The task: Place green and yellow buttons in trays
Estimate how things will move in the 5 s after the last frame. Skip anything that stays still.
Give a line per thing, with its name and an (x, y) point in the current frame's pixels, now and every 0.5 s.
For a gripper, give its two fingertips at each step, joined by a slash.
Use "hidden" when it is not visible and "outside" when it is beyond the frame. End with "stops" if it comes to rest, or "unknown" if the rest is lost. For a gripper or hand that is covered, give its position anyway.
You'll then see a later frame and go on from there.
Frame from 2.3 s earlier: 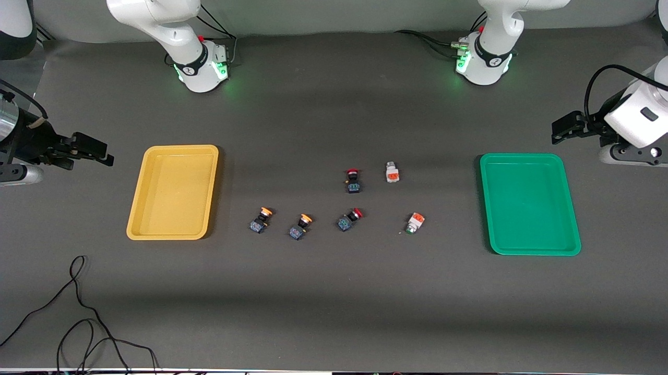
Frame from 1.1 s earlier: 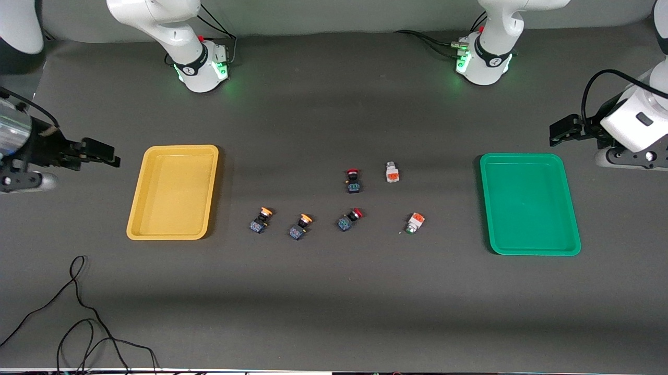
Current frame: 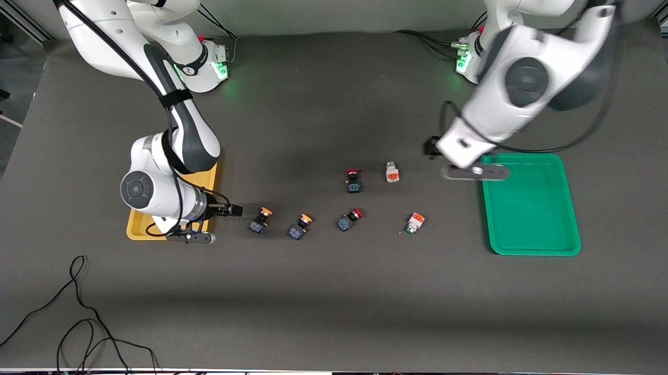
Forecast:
yellow-capped black button: (261, 219) (261, 219) (261, 220) (251, 221) (219, 219) (153, 208) (152, 200) hidden hidden hidden (164, 201)
white and orange button with green cap: (392, 172) (392, 172) (392, 172) hidden hidden hidden (463, 171) (481, 186) (502, 203) (514, 213) (514, 213)
robot's left gripper: (432, 157)/(468, 157) (391, 150)/(425, 149) (385, 170)/(414, 167) (379, 178)/(406, 175) (384, 178)/(398, 176) (387, 178)/(399, 176) (443, 179)/(457, 177) (529, 197)/(543, 196) (507, 216)/(520, 215) (516, 218)/(547, 218) (548, 212)/(586, 214)
robot's right gripper: (212, 211)/(238, 213) (229, 210)/(253, 217) (250, 209)/(272, 219) (260, 216)/(268, 219) (219, 214)/(228, 217) (152, 200)/(161, 201) (152, 195)/(160, 195) (153, 196)/(167, 197) (162, 200)/(186, 201) (241, 197)/(267, 205) (287, 197)/(313, 207)

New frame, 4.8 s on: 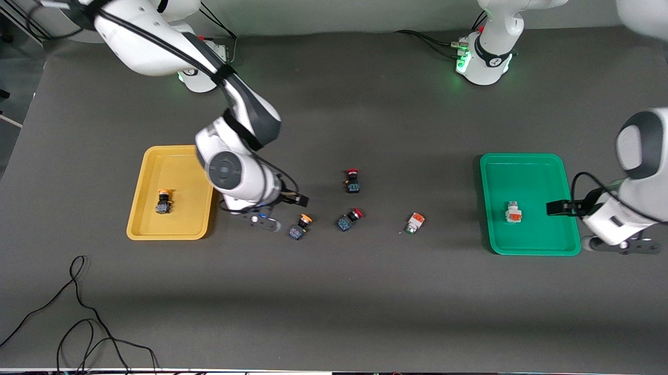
yellow-capped black button: (301, 226) (301, 226) (301, 226) (294, 230) (247, 222) (196, 207) (169, 197) (176, 199) (184, 200) stops
white and orange button with green cap: (414, 223) (414, 223) (414, 223) hidden hidden hidden hidden hidden (576, 213) (553, 213) (543, 212)
robot's left gripper: (549, 212)/(587, 213) (497, 212)/(533, 215) (422, 198)/(455, 208) (412, 215)/(441, 224) (406, 218)/(432, 226) (407, 219)/(421, 222) (416, 214)/(430, 215) (496, 198)/(512, 197) (569, 203)/(584, 203) (542, 208)/(555, 208) (540, 208)/(567, 210)
robot's right gripper: (273, 193)/(300, 202) (294, 212)/(318, 223) (297, 220)/(313, 227) (294, 225)/(302, 229) (246, 215)/(257, 219) (186, 196)/(197, 197) (163, 191)/(173, 191) (181, 193)/(190, 194) (160, 194)/(186, 195) (98, 188)/(131, 187) (41, 175)/(81, 175)

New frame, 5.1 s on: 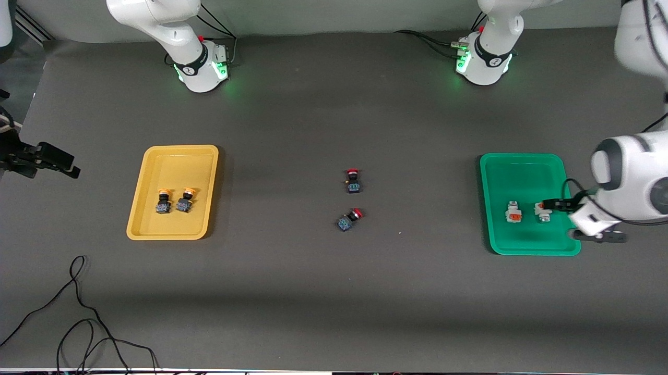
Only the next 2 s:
robot's left gripper: (548, 206)/(579, 208) (602, 170)/(643, 173) (582, 138)/(627, 143) (554, 135)/(599, 139) (556, 134)/(601, 138)
robot's right gripper: (37, 174)/(76, 175) (49, 166)/(86, 165) (64, 157)/(100, 155) (55, 151)/(93, 149) (52, 155)/(91, 153)

